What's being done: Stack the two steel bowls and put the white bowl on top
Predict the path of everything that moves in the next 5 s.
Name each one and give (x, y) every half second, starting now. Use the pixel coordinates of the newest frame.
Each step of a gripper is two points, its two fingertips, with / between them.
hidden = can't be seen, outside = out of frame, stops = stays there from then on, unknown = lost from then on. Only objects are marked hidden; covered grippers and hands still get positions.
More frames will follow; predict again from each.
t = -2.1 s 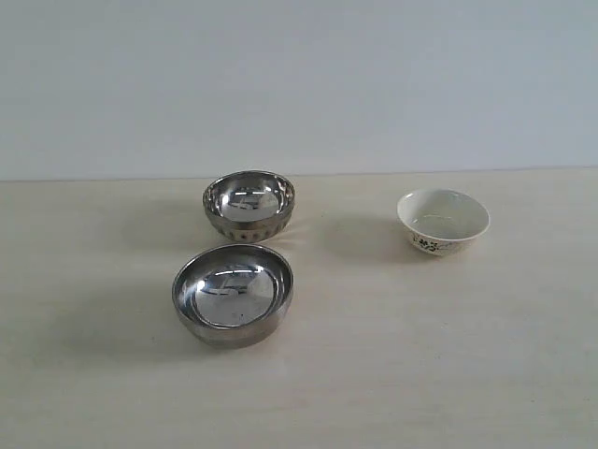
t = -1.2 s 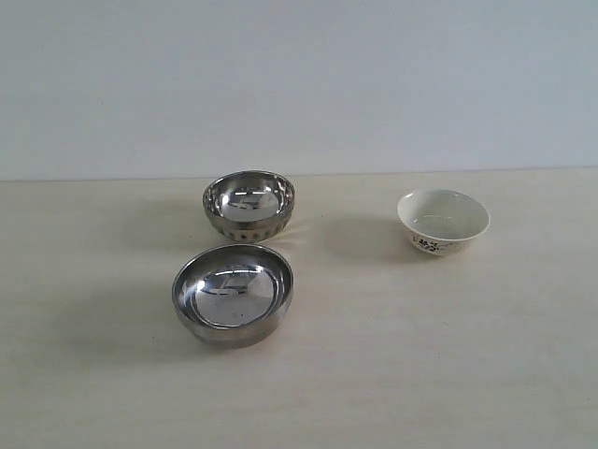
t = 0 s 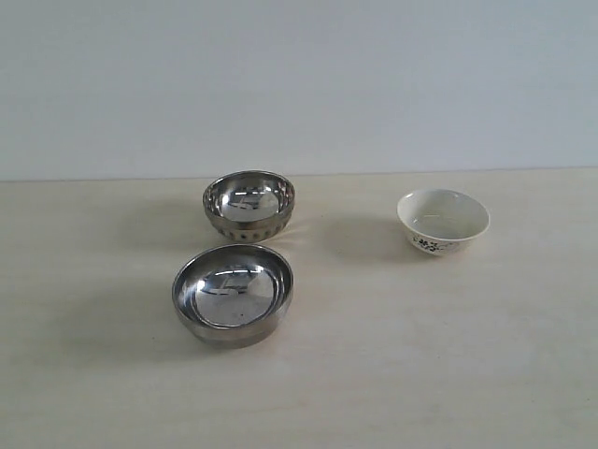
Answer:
plain steel bowl: (233, 296) (233, 296) (233, 296) (233, 296) (233, 296) (230, 297) (224, 299) (218, 305) (211, 295) (220, 312) (286, 326)
robot's left gripper: outside outside (82, 253)/(124, 253) (152, 264)/(193, 266) (154, 279)/(196, 278) (165, 297)/(190, 297) (172, 296)/(183, 297) (178, 311)/(186, 311) (175, 286)/(179, 286) (183, 300)/(186, 300) (250, 317)/(254, 317)

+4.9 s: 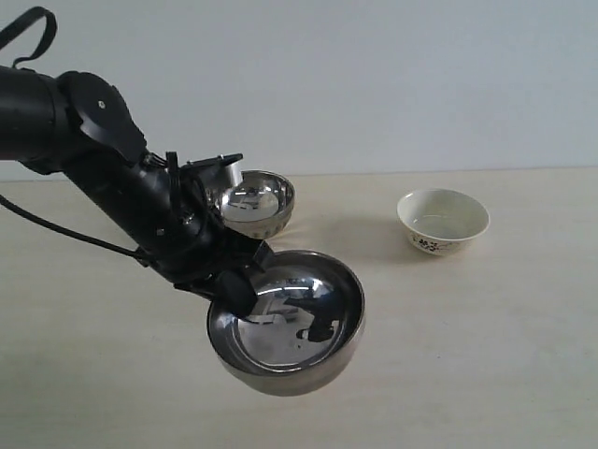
plain steel bowl: (286, 323) (288, 337) (297, 329) (306, 321) (308, 301) (287, 324) (296, 334) stops
robot's left gripper: (249, 309)/(253, 309) (251, 323)/(255, 324) (257, 336)/(261, 337) (261, 334)/(265, 334) (270, 290)/(274, 290) (245, 322)/(249, 322) (243, 327)/(278, 327) (241, 320)/(279, 319) (177, 308)/(217, 314) (109, 354)/(113, 356) (89, 356)/(93, 357)

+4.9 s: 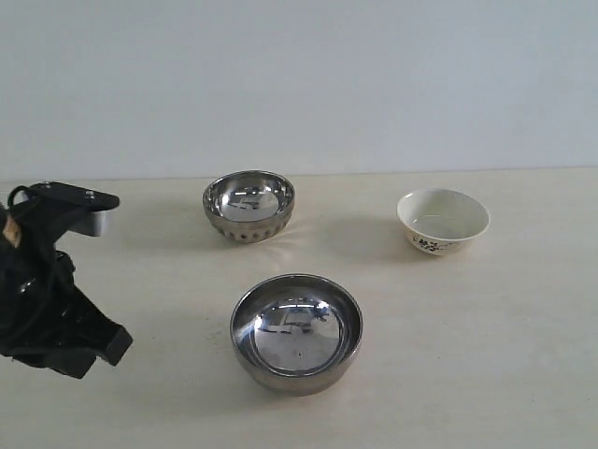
robot's left gripper: (77, 368)/(81, 370) (83, 375)/(86, 375) (20, 342)/(23, 341) outside outside outside outside outside outside stops

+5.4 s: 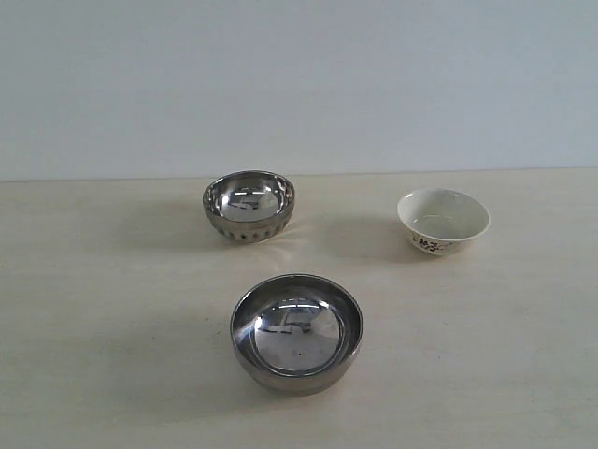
robot's right gripper: outside outside outside outside outside (381, 106)/(381, 106) (336, 124)/(337, 124) (304, 159)/(337, 155) (286, 158)/(318, 160) (280, 178)/(312, 180) (276, 189)/(307, 193)

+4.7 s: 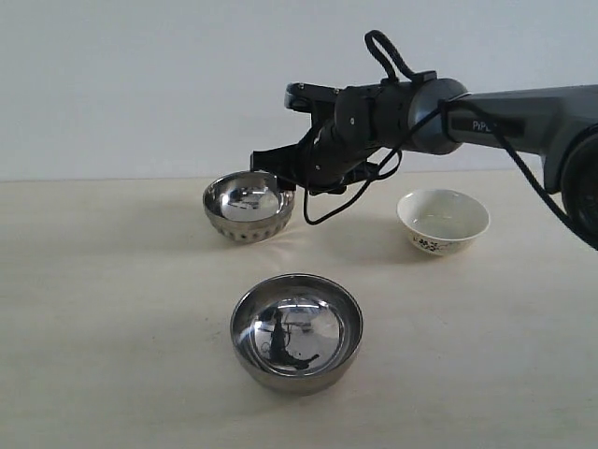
steel bowl with dotted pattern: (249, 207) (249, 207) (249, 206) (240, 211) (236, 206) (234, 190) (238, 179) (249, 180) (268, 215) (287, 251) (302, 281)
robot's right gripper: (280, 186)/(311, 188) (275, 199)/(305, 203) (266, 213)/(294, 216) (278, 220)/(282, 221) (279, 213)/(280, 213) (279, 185)/(279, 185) (284, 167)/(284, 167) (304, 169)/(304, 169) (336, 211)/(336, 211) (347, 255)/(348, 255) (353, 271)/(354, 271)

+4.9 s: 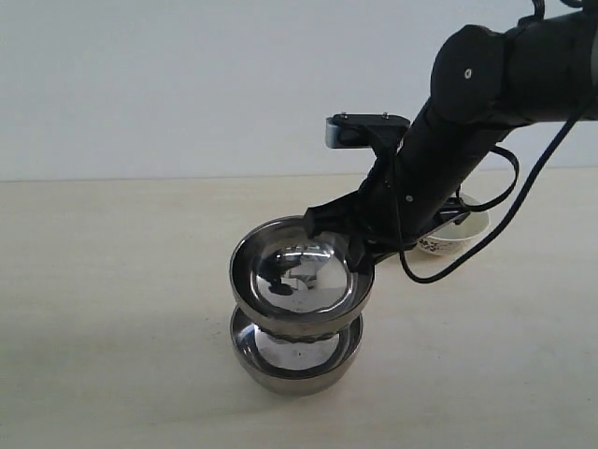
plain steel bowl: (296, 334) (296, 334) (297, 336) (297, 337) (298, 339) (304, 340) (309, 341) stops
steel bowl with dotted pattern: (302, 279) (304, 290) (300, 301) (296, 311) (295, 320) (301, 322) (307, 324) stops
robot's right gripper: (351, 265)/(352, 265) (353, 275)/(353, 275) (351, 282)/(351, 282) (345, 289)/(346, 289) (341, 303)/(341, 303) (344, 309)/(345, 309) (327, 316)/(360, 310) (328, 288)/(362, 282) (341, 278)/(371, 271) (357, 277)/(357, 277) (363, 291)/(363, 290)

